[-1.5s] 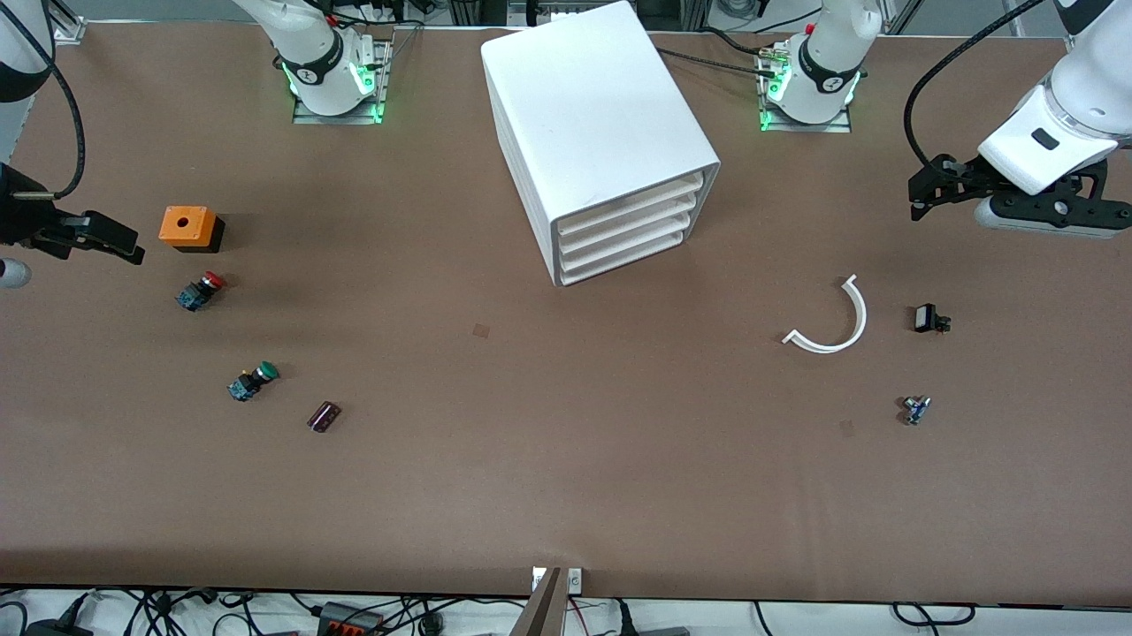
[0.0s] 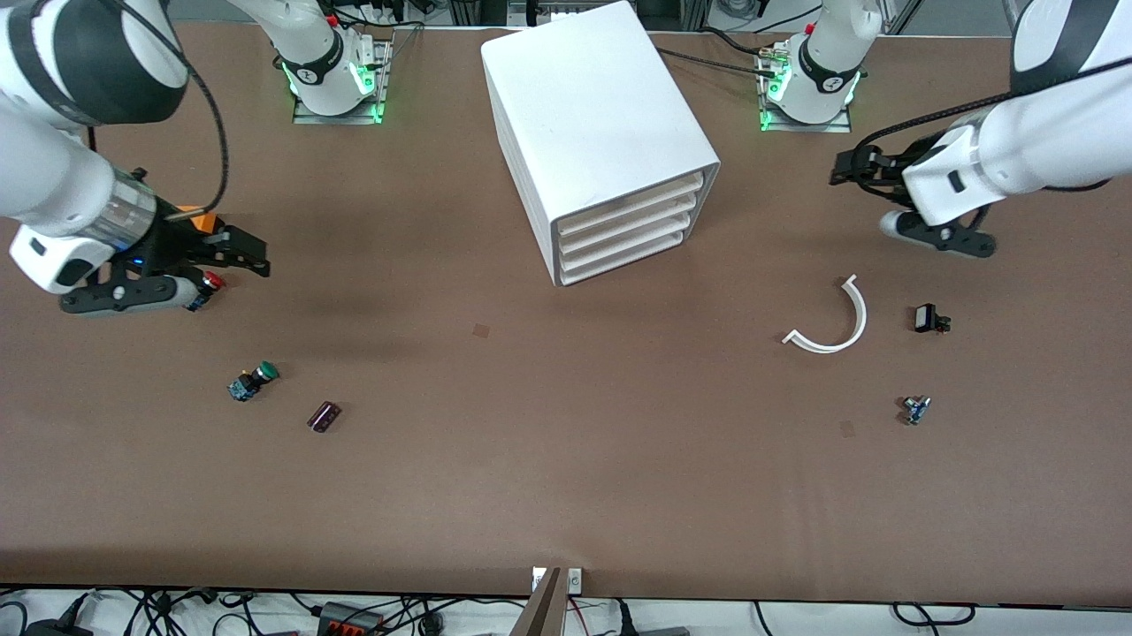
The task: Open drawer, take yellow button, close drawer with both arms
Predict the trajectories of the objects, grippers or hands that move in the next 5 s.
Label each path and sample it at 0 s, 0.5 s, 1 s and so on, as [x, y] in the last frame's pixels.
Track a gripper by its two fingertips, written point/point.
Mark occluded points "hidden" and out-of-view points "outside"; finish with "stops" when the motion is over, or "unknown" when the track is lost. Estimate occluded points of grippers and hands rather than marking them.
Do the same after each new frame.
white top drawer: [601, 136] [601, 136] [601, 136] [601, 136] [601, 136] [607, 150] [620, 178] [626, 191] [633, 204] stops
yellow push button: hidden hidden hidden hidden hidden hidden [627, 215] [634, 229] [641, 243] stops
robot's left gripper: [834, 179]/[890, 195] [747, 198]/[777, 222] [693, 221]/[700, 244] [663, 206]/[663, 221] [655, 191]/[655, 202] [656, 193]/[656, 198] [680, 243]/[680, 248] [694, 264]/[695, 277] [736, 258]/[758, 276] [801, 280]/[848, 296] [834, 321]/[890, 329]
robot's right gripper: [202, 280]/[263, 271] [277, 303]/[336, 289] [307, 299]/[367, 286] [305, 301]/[364, 288] [309, 302]/[368, 289] [352, 289]/[411, 275] [412, 278]/[472, 267] [499, 269]/[560, 253] [563, 271]/[621, 250] [602, 265]/[656, 243] [613, 263]/[664, 240]

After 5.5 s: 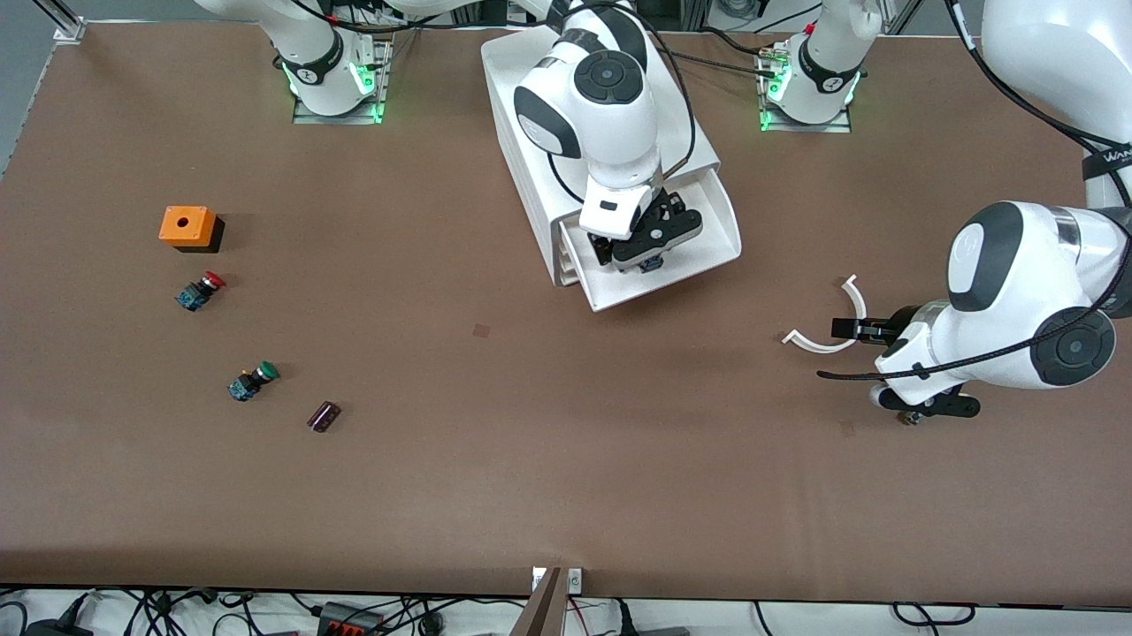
white top drawer: [637, 212] [637, 212] [637, 212] [637, 212] [637, 212] [637, 212] [624, 185] [611, 158] [607, 148] [607, 148] [602, 137]
yellow push button: [646, 251] [646, 251] [646, 251] hidden hidden [384, 336] [377, 334] [372, 330] [381, 332] stops
robot's left gripper: [838, 328]/[895, 334] [839, 328]/[895, 334] [837, 328]/[894, 334] [825, 328]/[882, 332] [732, 340]/[785, 330] [655, 317]/[704, 303] [630, 270]/[680, 259] [615, 239]/[665, 231] [613, 229]/[662, 222] [612, 229]/[662, 221] [687, 293]/[741, 288]
robot's right gripper: [621, 268]/[664, 248] [630, 268]/[664, 252] [638, 265]/[660, 254] [601, 276]/[626, 267] [444, 350]/[470, 349] [384, 357]/[408, 354] [361, 349]/[383, 345] [364, 345]/[384, 340] [373, 347]/[393, 341] [371, 350]/[395, 344] [322, 356]/[374, 346]

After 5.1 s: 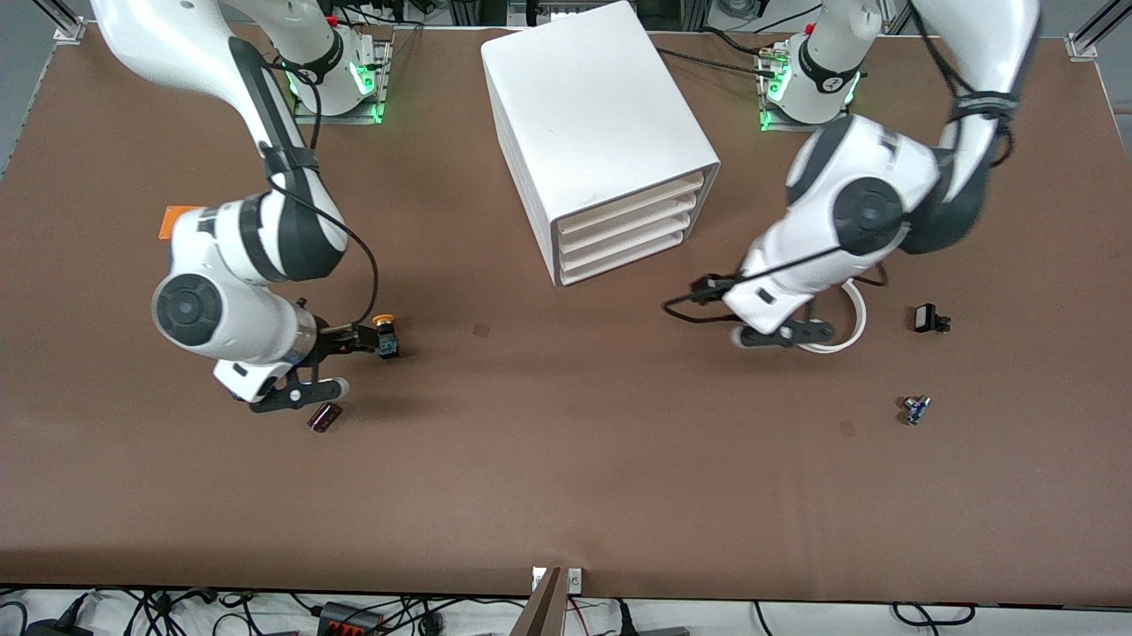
robot's left gripper: [702, 298]/[757, 295] [819, 286]/[884, 295] [934, 246]/[1009, 259] [920, 225]/[993, 238] [913, 212]/[983, 225] [902, 200]/[965, 214] [911, 196]/[976, 211] [912, 218]/[978, 232] [885, 215]/[951, 232] stops
robot's right gripper: [315, 357]/[368, 347] [252, 337]/[312, 329] [168, 323]/[234, 320] [123, 322]/[192, 324] [42, 303]/[109, 309] [33, 297]/[103, 303] [51, 273]/[120, 278] [64, 241]/[133, 245] [67, 240]/[135, 244] stops

